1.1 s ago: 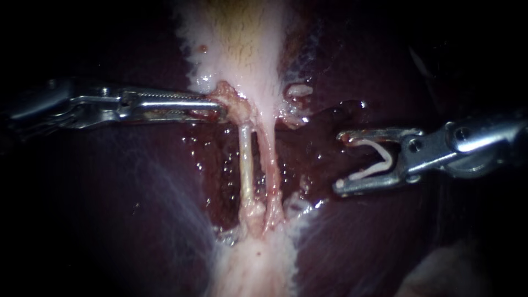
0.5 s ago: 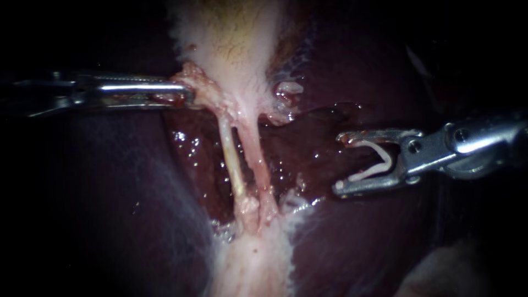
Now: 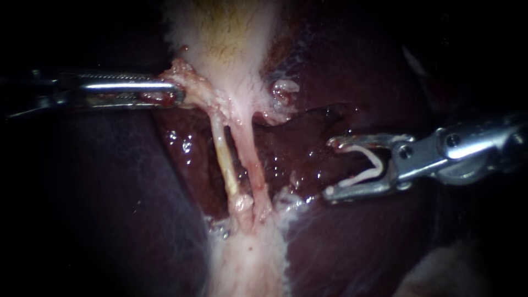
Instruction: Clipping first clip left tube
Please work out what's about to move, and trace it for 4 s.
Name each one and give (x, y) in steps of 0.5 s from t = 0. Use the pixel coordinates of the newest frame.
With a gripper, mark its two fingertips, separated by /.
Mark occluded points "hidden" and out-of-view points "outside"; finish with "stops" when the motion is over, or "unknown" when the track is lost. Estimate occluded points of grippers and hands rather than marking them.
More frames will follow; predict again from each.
white surgical clip: (363, 164) (302, 197) (272, 193) (264, 186) (241, 199) (236, 230) (233, 236) (229, 235) (225, 233)
pale gallbladder with ducts: (223, 61) (223, 62) (223, 63) (223, 64) (223, 64) (223, 70) stops
right gripper: (328, 143)/(324, 196) (269, 174)/(266, 226) (242, 173)/(239, 222) (235, 169)/(232, 215) (214, 182)/(211, 227) (205, 213)/(208, 260) (202, 223)/(205, 261) (199, 228)/(201, 253) (196, 233)/(197, 244)

